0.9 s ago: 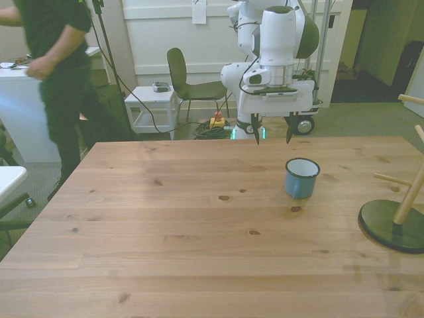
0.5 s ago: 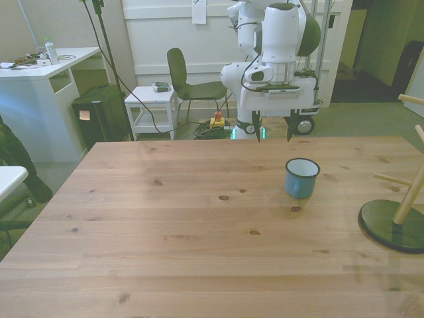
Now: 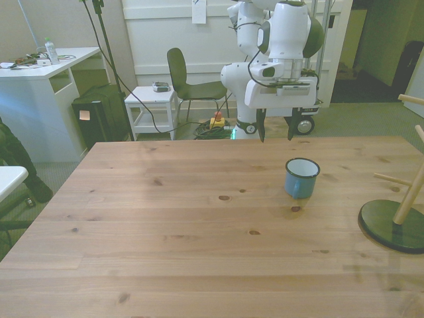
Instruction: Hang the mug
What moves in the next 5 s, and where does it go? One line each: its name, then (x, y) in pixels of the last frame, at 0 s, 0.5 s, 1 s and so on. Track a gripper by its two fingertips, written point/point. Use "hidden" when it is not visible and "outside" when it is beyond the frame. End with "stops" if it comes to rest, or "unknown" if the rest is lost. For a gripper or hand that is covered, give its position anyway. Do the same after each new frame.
blue enamel mug: (301, 178) (301, 178) (301, 178) (301, 178) (301, 178) (301, 178) (301, 178) (301, 178) (302, 162) (303, 146) (310, 126)
robot gripper: (262, 142)/(290, 140) (273, 138)/(301, 137) (270, 143)/(302, 144) (270, 150)/(303, 152) (273, 160)/(305, 164) (274, 170)/(305, 176) (276, 172)/(303, 176) (280, 173)/(295, 175) (283, 159)/(294, 160) (285, 145)/(292, 146) (292, 127)/(296, 127)

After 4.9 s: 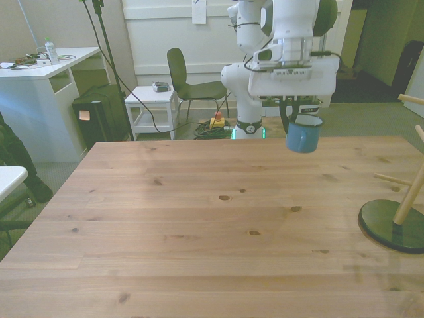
blue enamel mug: (304, 133) (335, 100) (364, 74) (386, 78) (389, 83) (391, 88) (388, 91) (388, 95) (396, 96) (403, 102) (407, 106)
robot gripper: (287, 134)/(290, 134) (314, 101)/(319, 101) (340, 76)/(345, 76) (362, 81)/(367, 81) (365, 86)/(370, 86) (367, 90)/(372, 91) (364, 93)/(369, 94) (364, 97)/(369, 98) (372, 97)/(377, 98) (379, 103)/(384, 104) (382, 107)/(388, 108)

